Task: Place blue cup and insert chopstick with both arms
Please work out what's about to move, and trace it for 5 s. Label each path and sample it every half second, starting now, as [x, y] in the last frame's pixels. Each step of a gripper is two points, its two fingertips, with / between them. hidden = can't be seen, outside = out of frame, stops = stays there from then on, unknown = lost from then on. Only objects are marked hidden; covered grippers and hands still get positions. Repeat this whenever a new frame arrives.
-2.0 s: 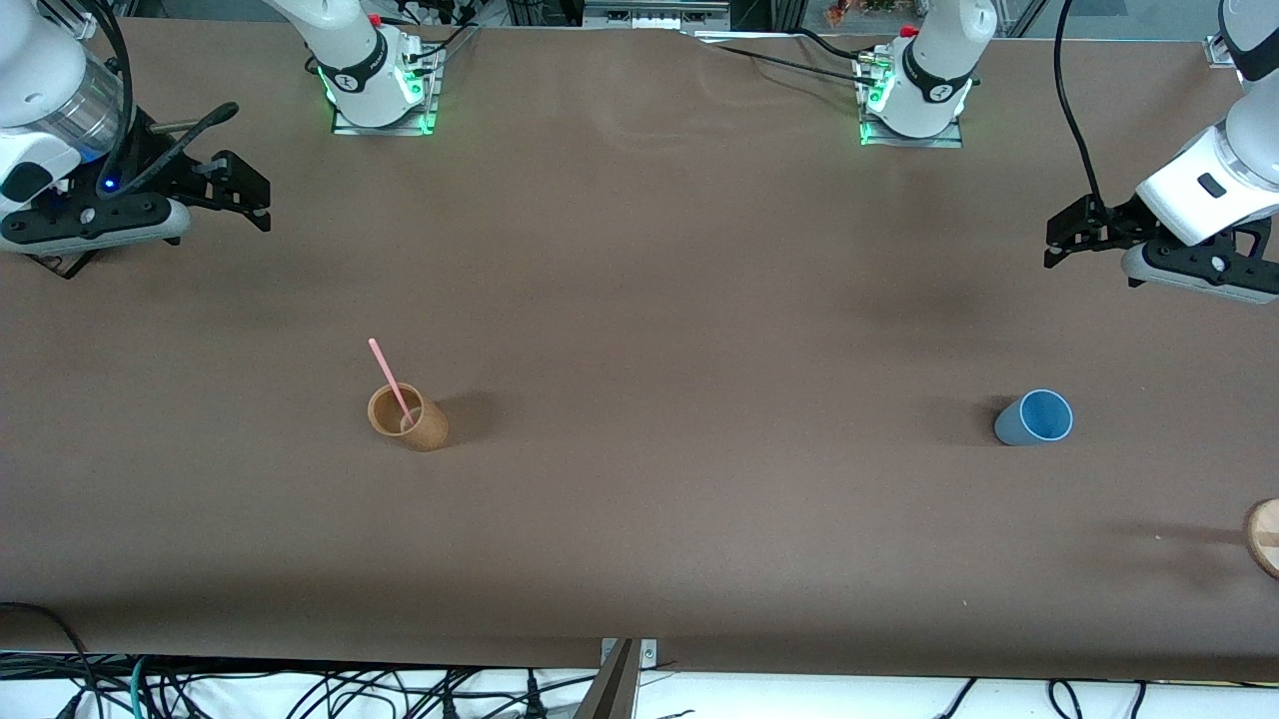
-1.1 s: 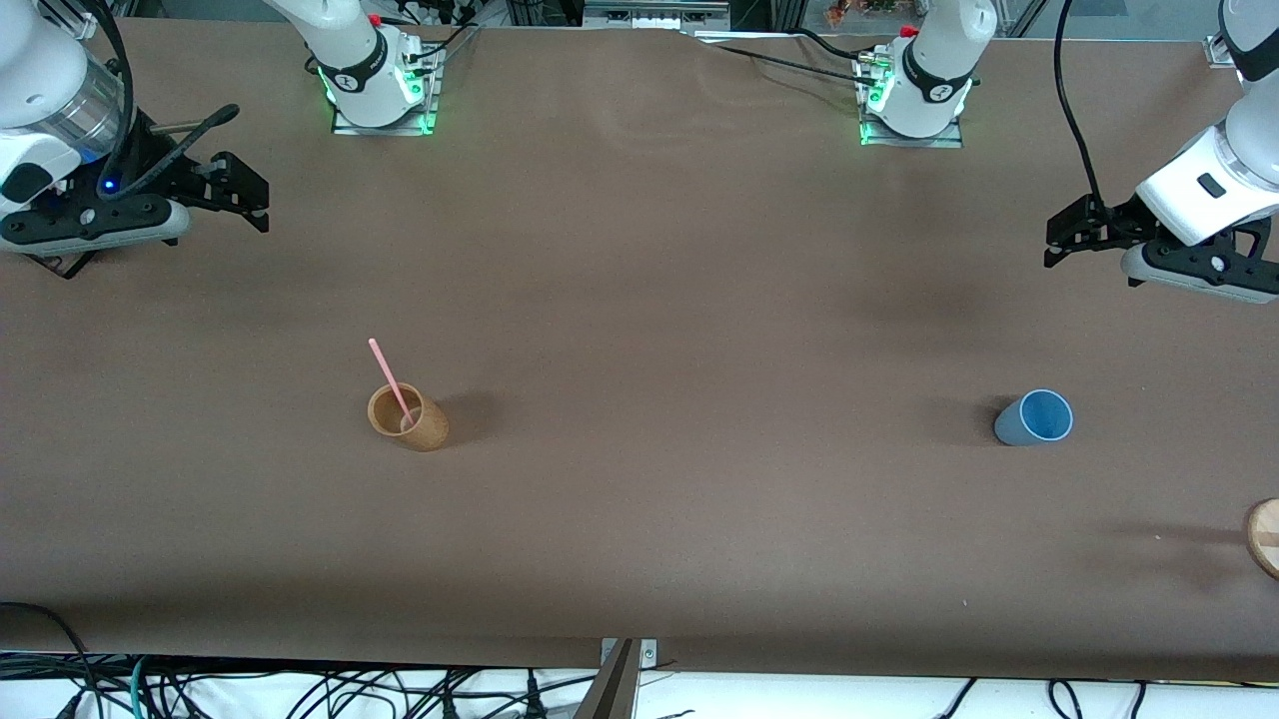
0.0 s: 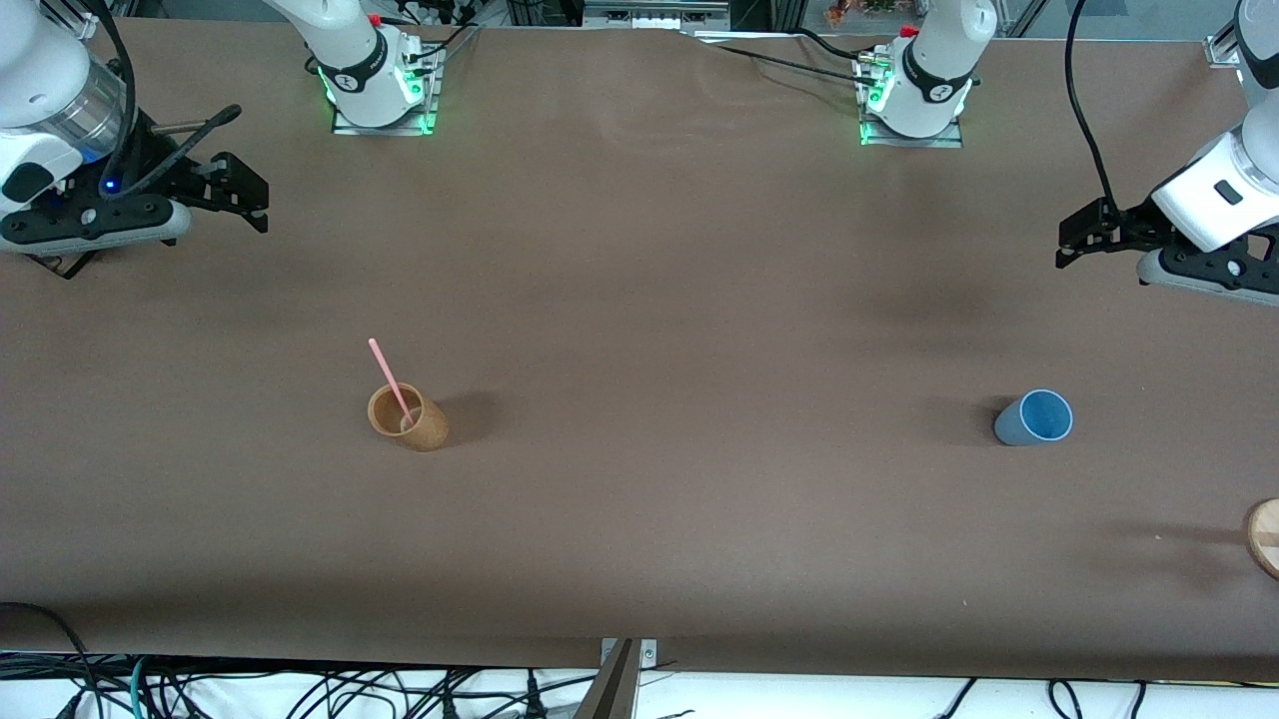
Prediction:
blue cup: [1033, 417] [1033, 417] [1033, 417] [1033, 417] [1033, 417] [1019, 412] [974, 395] [929, 378] [767, 354] [724, 342] [718, 338]
robot's left gripper: [1060, 261]/[1137, 276] [1062, 260]/[1136, 275] [1061, 280]/[1135, 293] [1098, 309]/[1170, 329] [1085, 387]/[1151, 412] [1054, 406]/[1107, 426] [1042, 414]/[1051, 418] [977, 392]/[980, 394] [777, 350]/[780, 350] [736, 353]/[760, 348] [809, 287]/[875, 277]
robot's right gripper: [178, 239]/[262, 227] [177, 239]/[261, 227] [177, 239]/[261, 227] [177, 239]/[260, 227] [176, 239]/[259, 228] [192, 260]/[272, 249] [281, 335]/[351, 320] [341, 391]/[400, 378] [361, 393]/[402, 385] [374, 384]/[403, 378] [382, 380]/[397, 377]

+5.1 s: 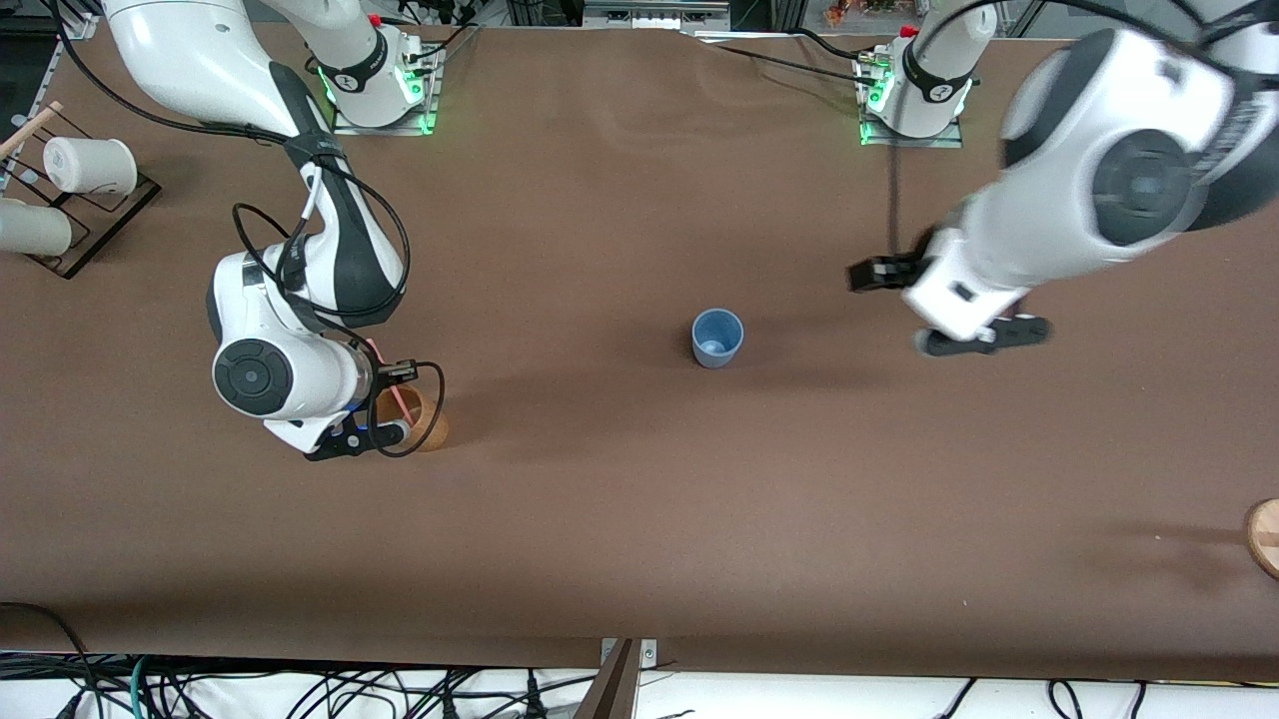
pink chopstick: [394, 385] [394, 385] [415, 346] [488, 307] [626, 288] [706, 281] [712, 293] [715, 304] stops
robot's left gripper: [859, 283]/[928, 275] [1015, 299]/[1091, 309] [994, 255]/[1070, 268] [996, 254]/[1072, 267] [991, 257]/[1065, 270] [998, 259]/[1074, 271] [1001, 261]/[1077, 273] [1001, 260]/[1077, 273] [1009, 268]/[1086, 278] stops
robot's right gripper: [385, 379]/[394, 377] [383, 379]/[388, 377] [352, 331]/[358, 329] [467, 251]/[473, 250] [671, 242]/[677, 242] [719, 240]/[724, 241] [714, 250]/[721, 252] [655, 299]/[704, 308] [453, 341]/[519, 343] [231, 262]/[307, 253] [191, 229]/[272, 219]

